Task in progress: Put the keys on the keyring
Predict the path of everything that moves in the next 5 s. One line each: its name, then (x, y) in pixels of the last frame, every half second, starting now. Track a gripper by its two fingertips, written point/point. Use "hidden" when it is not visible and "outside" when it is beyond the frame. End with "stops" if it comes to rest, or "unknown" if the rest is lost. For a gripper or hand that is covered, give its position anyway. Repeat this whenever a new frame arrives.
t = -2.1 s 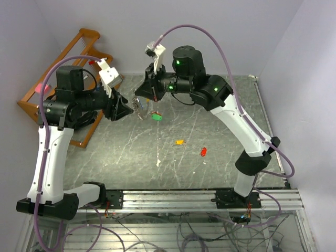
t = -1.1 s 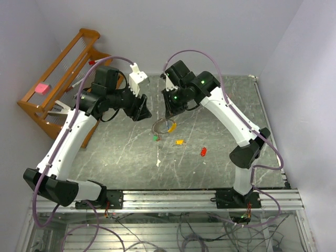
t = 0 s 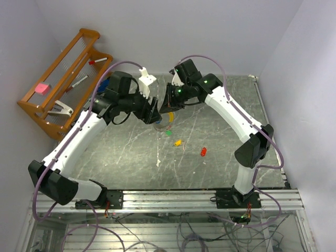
large metal keyring with yellow grip: (164, 121) (155, 116) (158, 119) (160, 122) (159, 128) (157, 135) (157, 137) (160, 136) (163, 136) stops
key with blue tag: (159, 121) hidden hidden hidden (154, 118) (154, 128) (156, 135) (159, 134) (160, 134) (162, 133) (165, 134)
key with green tag: (169, 132) (153, 130) (157, 132) (162, 134) (158, 138) (157, 146) (158, 152) (160, 154) (163, 152) (164, 146) (165, 149)
key with red tag: (169, 128) (155, 130) (159, 132) (163, 135) (159, 138) (158, 146) (159, 153) (161, 154) (164, 152) (164, 147) (165, 150)
robot's left gripper: (152, 109)/(162, 118) (148, 104)/(159, 114) (147, 103)/(157, 114) (148, 109)/(156, 118) (151, 113)/(153, 116) (152, 113)/(154, 116) (151, 112)/(154, 116) (144, 107)/(148, 114) (151, 113)/(153, 125) (154, 120)/(155, 133) (161, 124)/(161, 132)
robot's right gripper: (160, 112)/(161, 112) (156, 107)/(157, 108) (157, 109)/(157, 109) (157, 112)/(158, 113) (159, 119)/(159, 119) (158, 132)/(158, 132) (157, 126)/(157, 126) (162, 126)/(162, 126) stops

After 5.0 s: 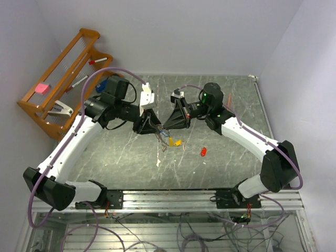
large metal keyring with yellow grip: (164, 136) (167, 139) (168, 141) (168, 142) (168, 141) (169, 137) (168, 135) (168, 133) stops
key with blue tag: (165, 133) (163, 138) (163, 137) (162, 138) (163, 136) (165, 132) (164, 129) (164, 127) stops
key with green tag: (164, 149) (175, 158) (174, 158) (167, 160) (167, 159) (172, 156) (169, 151) (168, 149) (167, 150) (165, 150) (164, 153)
key with red tag: (165, 149) (176, 158) (175, 158) (170, 160) (170, 159) (174, 156) (171, 151) (170, 150) (170, 150) (167, 150) (167, 153)
robot's left gripper: (161, 124)/(160, 132) (161, 131)/(161, 133) (161, 133)/(161, 134) (161, 135)/(161, 136) (162, 133)/(162, 134) (163, 130)/(163, 130) (162, 125)/(162, 126) (161, 124)/(161, 125) stops
robot's right gripper: (164, 127)/(164, 128) (164, 125)/(164, 126) (163, 123)/(164, 125) (175, 97)/(176, 99) (182, 102)/(184, 102) (173, 118)/(175, 117) (171, 116)/(172, 116) (167, 117)/(170, 117) stops

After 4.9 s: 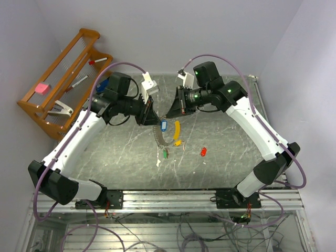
large metal keyring with yellow grip: (166, 132) (165, 130) (160, 134) (160, 137) (158, 126) (160, 131) (163, 131) stops
key with blue tag: (164, 125) (163, 123) (170, 128) (169, 133) (167, 124) (167, 128) (170, 127) (172, 126) stops
key with green tag: (165, 154) (163, 152) (150, 151) (154, 156) (151, 143) (152, 150) (155, 153) (158, 155) (158, 154) (158, 156) (158, 152)
key with red tag: (167, 153) (165, 151) (152, 153) (156, 157) (152, 143) (154, 151) (156, 153) (159, 155) (159, 155) (159, 157) (159, 152)
robot's left gripper: (161, 122)/(161, 123) (159, 119)/(160, 120) (158, 123)/(158, 123) (159, 124)/(159, 125) (157, 115)/(157, 116) (159, 120)/(159, 120) (161, 118)/(161, 118) (163, 119)/(163, 120) (164, 120)/(164, 120) (164, 121)/(164, 121) (163, 118)/(164, 123)
robot's right gripper: (167, 116)/(167, 117) (169, 115)/(169, 115) (171, 125)/(171, 126) (172, 130)/(172, 131) (174, 136)/(174, 137) (176, 115)/(178, 116) (175, 122)/(177, 122) (176, 115)/(179, 115) (175, 117)/(177, 117) (175, 119)/(175, 120) (174, 119)/(174, 119)

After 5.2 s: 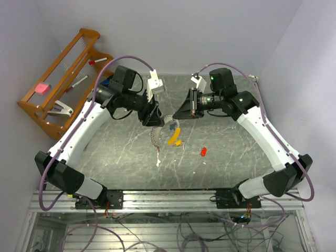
large metal keyring with yellow grip: (165, 131) (167, 124) (167, 119) (166, 116) (164, 114) stops
key with blue tag: (173, 125) (172, 119) hidden hidden hidden hidden hidden hidden (170, 112) stops
key with green tag: (158, 150) (158, 140) (159, 134) (157, 131) stops
key with red tag: (159, 150) (159, 140) (160, 134) (158, 131) stops
robot's left gripper: (161, 114)/(164, 124) (162, 103)/(168, 116) (171, 107)/(175, 115) (169, 106)/(174, 112) (172, 109)/(173, 110) (171, 106)/(173, 109) (166, 104)/(169, 108) (168, 103)/(171, 107) (168, 104)/(172, 108) (170, 103)/(174, 107) (168, 106)/(172, 109)
robot's right gripper: (174, 117)/(175, 117) (178, 110)/(178, 110) (177, 107)/(178, 107) (175, 103)/(176, 103) stops

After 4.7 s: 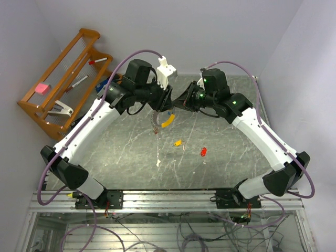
large metal keyring with yellow grip: (163, 115) (162, 115) (162, 116) (162, 116) (163, 117) (164, 120) (166, 124) (167, 125) (172, 127) (175, 130) (174, 134)
key with blue tag: (170, 112) (170, 112) (172, 110) (172, 109) (171, 109) (172, 113) (172, 117) (172, 120) (177, 121) (175, 127) (175, 130)
key with green tag: (155, 131) (154, 130) (153, 131) (154, 132) (154, 134) (157, 135) (160, 139) (161, 140) (171, 143) (174, 146) (167, 153)
key with red tag: (156, 132) (155, 131) (154, 132) (155, 133) (156, 134) (158, 136) (161, 139) (162, 141) (173, 144) (175, 147) (170, 154)
robot's left gripper: (170, 103)/(174, 107) (168, 106)/(172, 110) (168, 106)/(171, 109) (169, 107)/(169, 107) (167, 106)/(167, 106) (167, 109)/(167, 109) (167, 114)/(167, 114) (167, 116)/(167, 116) (168, 115)/(168, 115) (163, 111)/(165, 122) (163, 112)/(166, 125)
robot's right gripper: (173, 103)/(173, 104) (173, 103)/(173, 104) (172, 103)/(173, 104) (172, 104)/(173, 105) (171, 102)/(171, 103) (171, 106)/(171, 106) (171, 111)/(172, 111) (172, 113)/(172, 113) (174, 113)/(174, 113) (178, 117)/(179, 117) (177, 122)/(178, 121)

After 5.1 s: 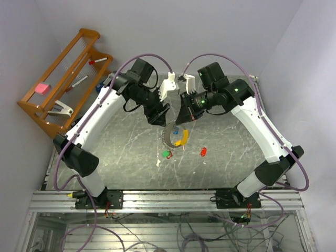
large metal keyring with yellow grip: (174, 135) (177, 139) (177, 140) (176, 140) (175, 141) (177, 135) (178, 129) (179, 123) (180, 121) (181, 120) (182, 118)
key with blue tag: (175, 131) (177, 132) (177, 134) (176, 132) (178, 130) (177, 128) (177, 121) (177, 117) (178, 115) (179, 113) (180, 112)
key with green tag: (166, 154) (172, 158) (173, 158) (173, 157) (173, 159) (173, 153) (176, 148) (180, 142) (183, 140) stops
key with red tag: (170, 155) (174, 159) (175, 158) (175, 157) (174, 159) (176, 153) (179, 148) (183, 142) (185, 139) (185, 137) (186, 137)
robot's left gripper: (164, 113)/(167, 126) (166, 120)/(165, 132) (167, 121)/(165, 133) (172, 125)/(172, 133) (174, 130)/(174, 130) (176, 129)/(176, 129) (174, 118)/(174, 118) (175, 114)/(175, 114) (176, 112)/(176, 112) stops
robot's right gripper: (177, 122)/(178, 122) (178, 125)/(178, 125) (178, 126)/(178, 126) (177, 125)/(177, 125) (175, 124)/(176, 124) (179, 106)/(186, 105) (184, 106)/(188, 107) (182, 108)/(185, 110) (181, 107)/(184, 109) (179, 106)/(181, 108) (179, 104)/(180, 104)

